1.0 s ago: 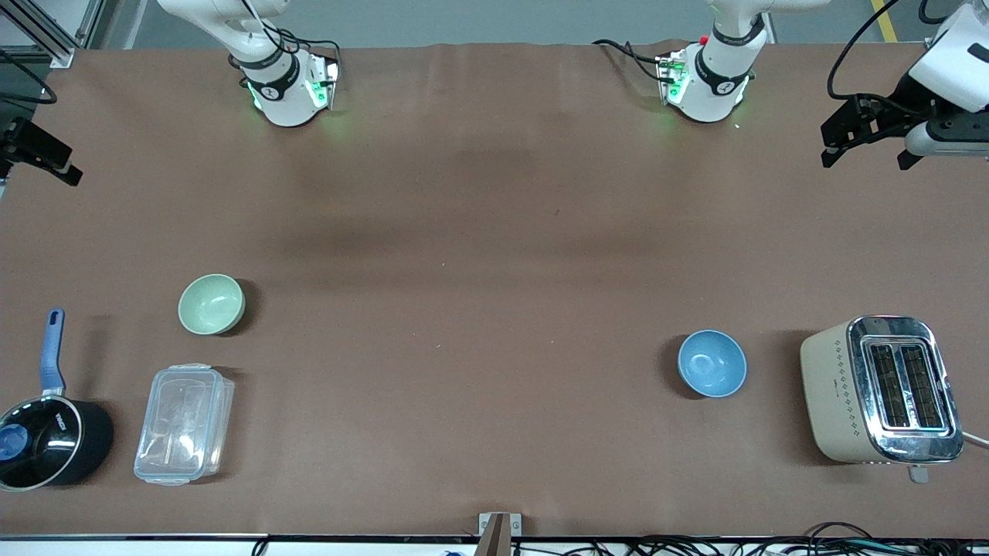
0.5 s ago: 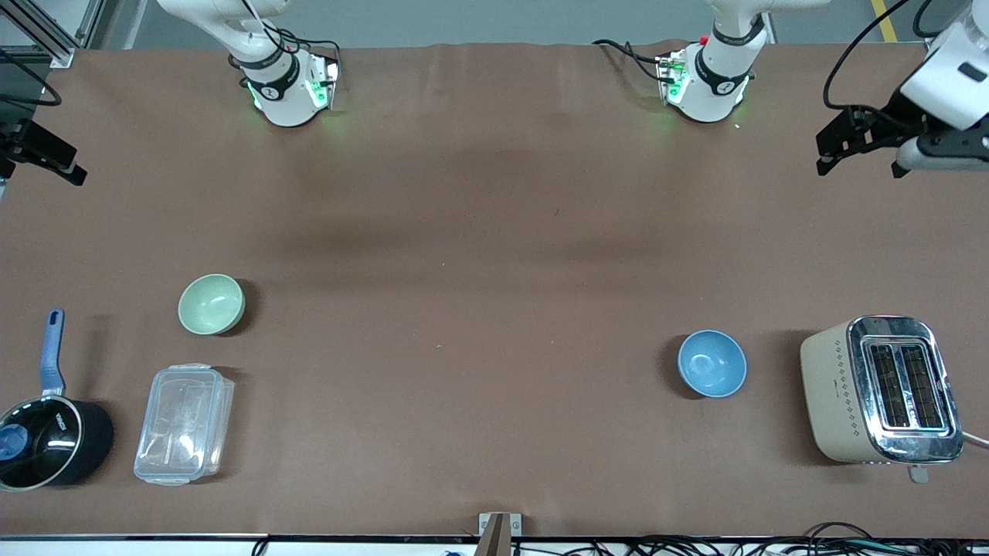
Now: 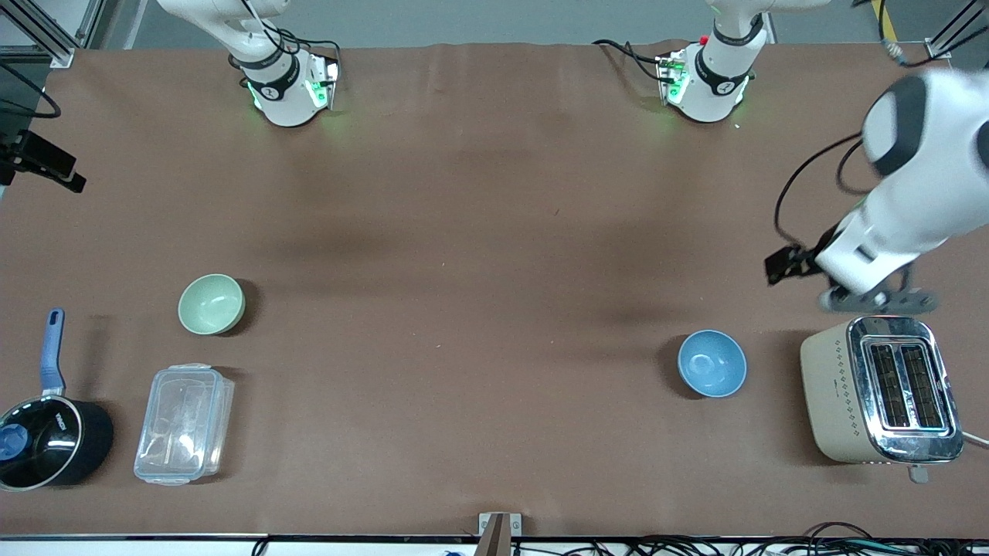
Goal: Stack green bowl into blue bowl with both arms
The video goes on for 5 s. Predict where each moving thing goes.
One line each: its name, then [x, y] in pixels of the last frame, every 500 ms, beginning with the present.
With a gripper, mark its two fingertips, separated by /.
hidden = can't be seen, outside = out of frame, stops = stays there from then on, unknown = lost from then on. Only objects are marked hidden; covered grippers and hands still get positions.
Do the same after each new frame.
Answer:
green bowl: [212, 304] [212, 304] [212, 304] [212, 304] [212, 304] [212, 304] [212, 304] [212, 304] [203, 293] [303, 286] [390, 293]
blue bowl: [712, 363] [712, 363] [706, 363] [688, 364] [560, 337] [475, 300] [468, 297] stops
robot's left gripper: [770, 282]/[826, 284] [724, 346]/[769, 347] [719, 366]/[738, 366] [718, 372]/[721, 372] [588, 337]/[591, 337] [499, 295]/[501, 295] [481, 301]/[494, 299] [562, 345]/[611, 330] [719, 310]/[784, 299] [808, 249]/[877, 249] [805, 207]/[872, 207]
robot's right gripper: [15, 180]/[80, 187] [15, 218]/[77, 222] [74, 254]/[123, 259] [118, 273]/[159, 280] [144, 287]/[182, 293] [157, 297]/[193, 302] [179, 298]/[203, 302] [191, 303]/[193, 303] [176, 292]/[178, 292] [268, 286]/[270, 287] [360, 291]/[362, 291]

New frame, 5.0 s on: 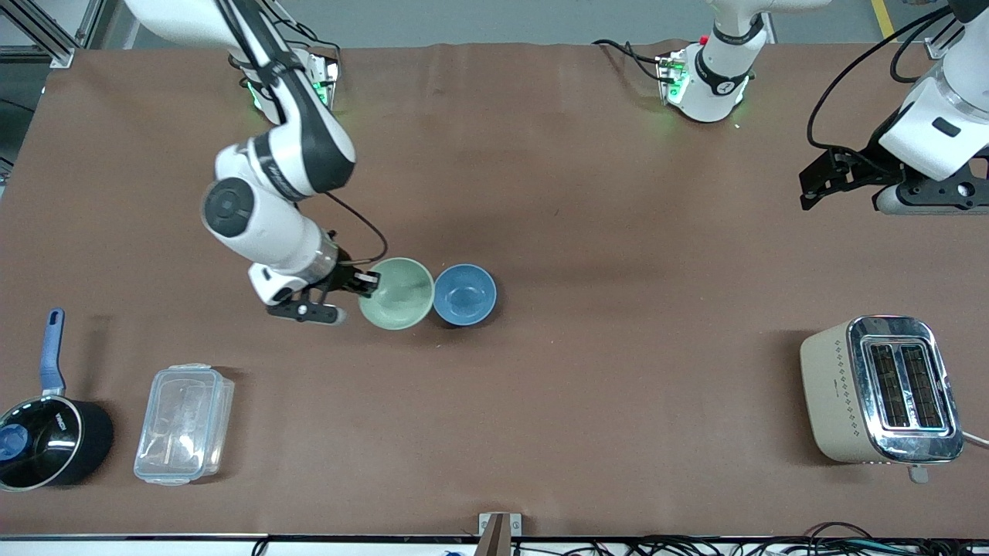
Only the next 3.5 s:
green bowl: [397, 293] [427, 292] [457, 291] stops
robot's right gripper: [367, 291]/[369, 292] [420, 289]/[422, 289] [434, 285]/[436, 285] [434, 292]/[436, 292] [424, 285]/[445, 289] [355, 280]/[397, 289] [189, 303]/[238, 313] [75, 265]/[132, 278]

